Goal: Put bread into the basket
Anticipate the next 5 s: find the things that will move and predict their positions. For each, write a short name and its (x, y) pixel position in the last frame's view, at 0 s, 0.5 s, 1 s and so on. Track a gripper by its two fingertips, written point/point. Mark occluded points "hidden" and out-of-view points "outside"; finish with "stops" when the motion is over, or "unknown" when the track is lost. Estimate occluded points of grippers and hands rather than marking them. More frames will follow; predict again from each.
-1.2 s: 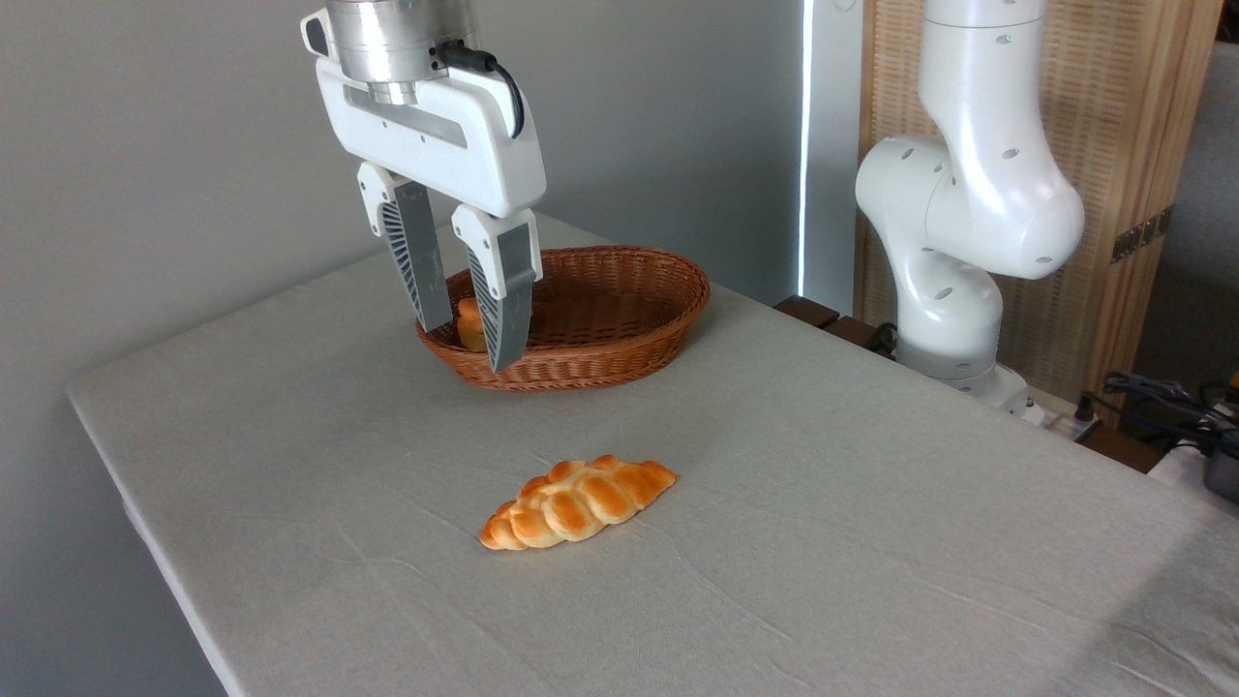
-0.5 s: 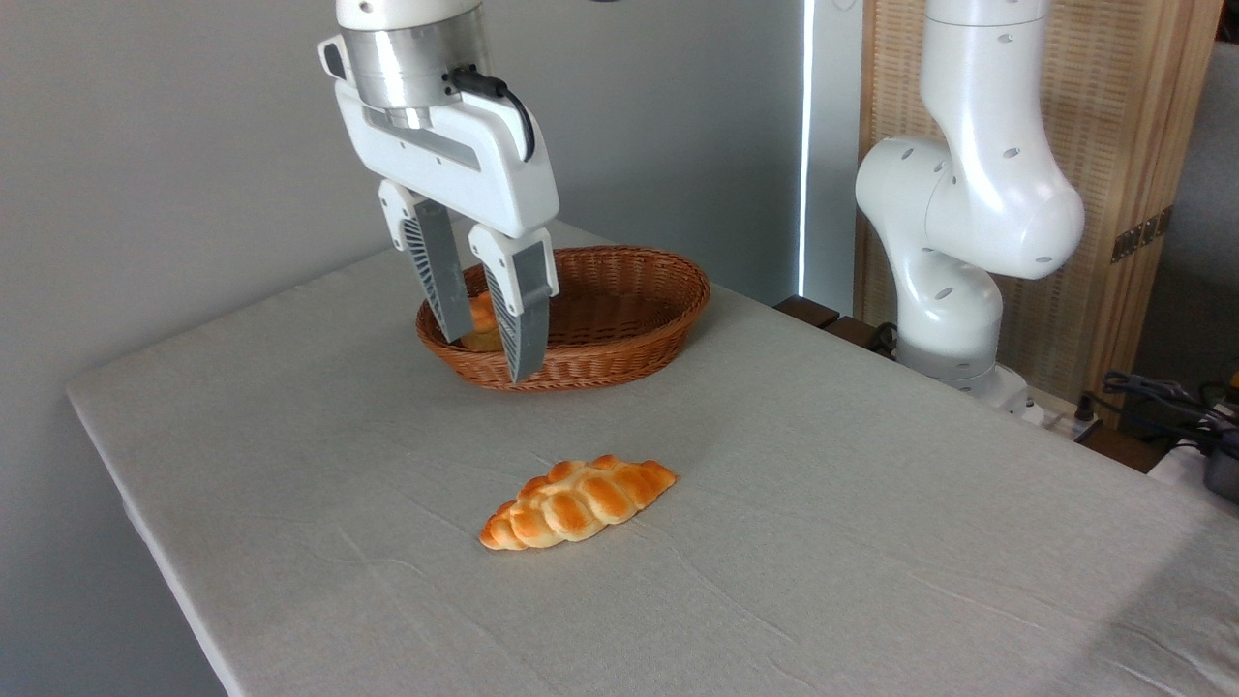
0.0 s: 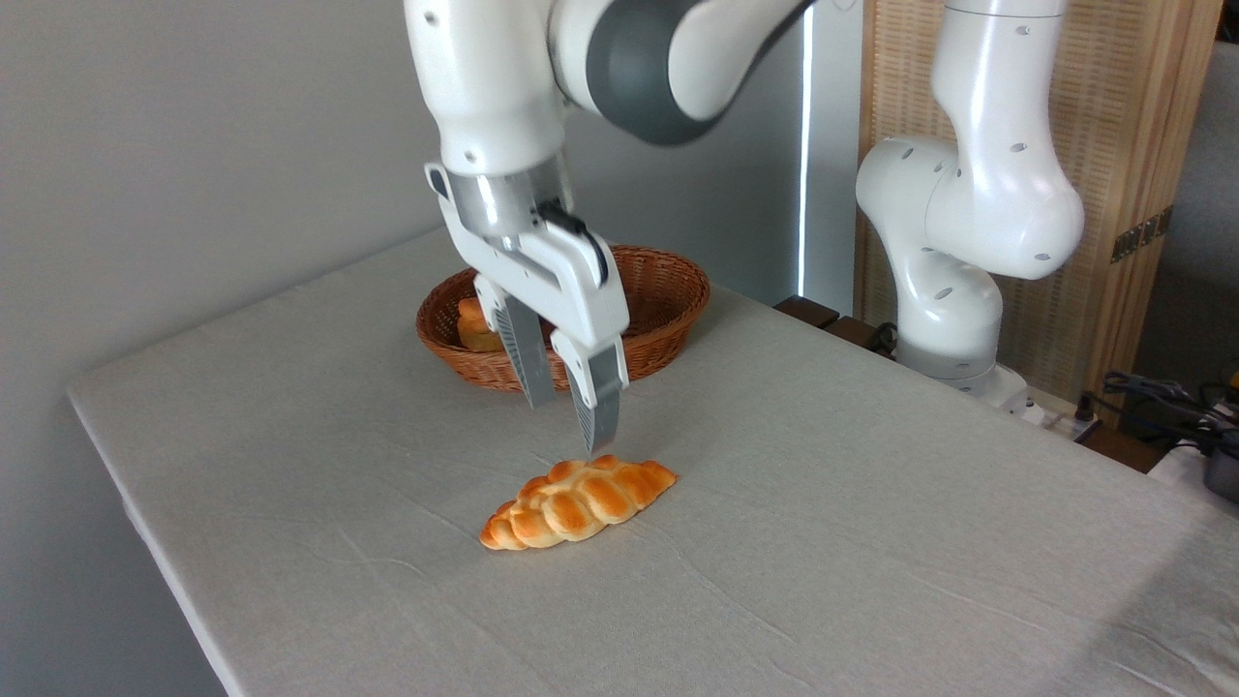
braided bread loaf: (577, 503) (577, 503) (577, 503) (577, 503) (577, 503) (566, 424) (548, 292) (579, 273) (579, 292) (575, 312) (575, 312)
robot gripper: (540, 401)/(598, 451) (557, 446)/(610, 494) (561, 466)/(610, 515) (564, 474)/(608, 517) (569, 480)/(603, 510) (562, 403)/(588, 427) (548, 271)/(567, 292) (577, 256)/(592, 271) (573, 258)/(595, 279) (508, 271)/(551, 307) (396, 311)/(462, 357)

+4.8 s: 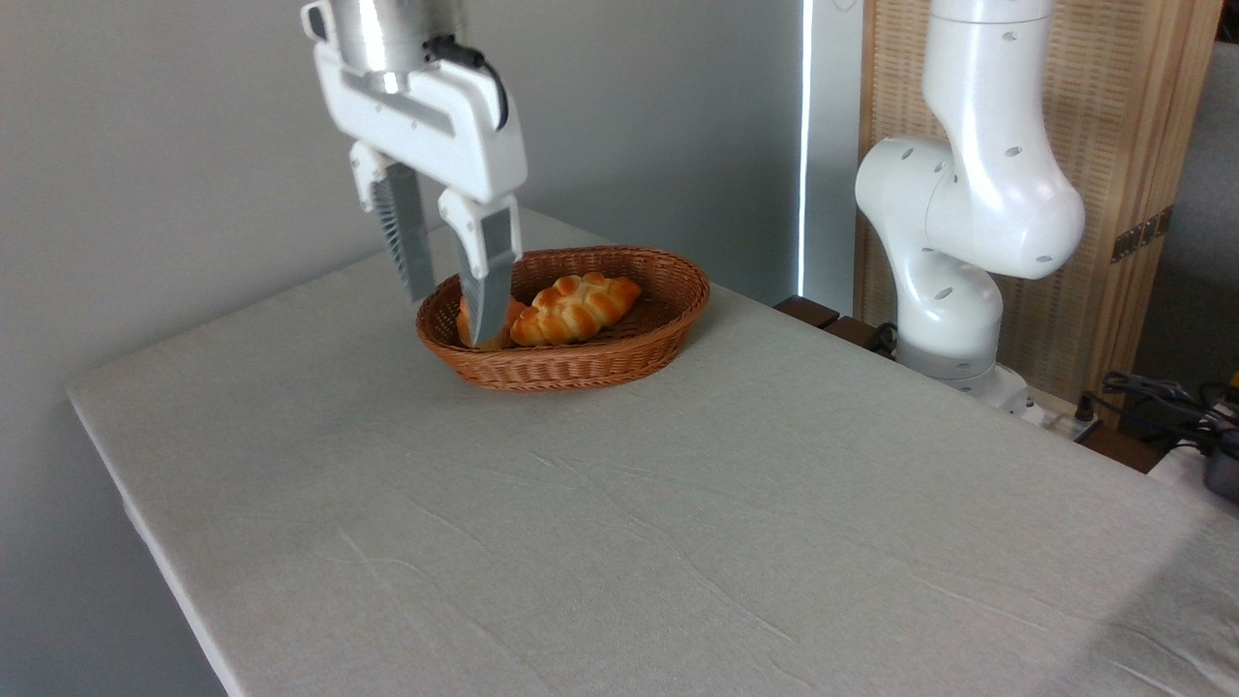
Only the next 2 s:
robot gripper: (422, 298)/(484, 343) (393, 307)/(462, 352) (423, 295)/(491, 338) (444, 303)/(510, 344) (441, 306)/(507, 347)

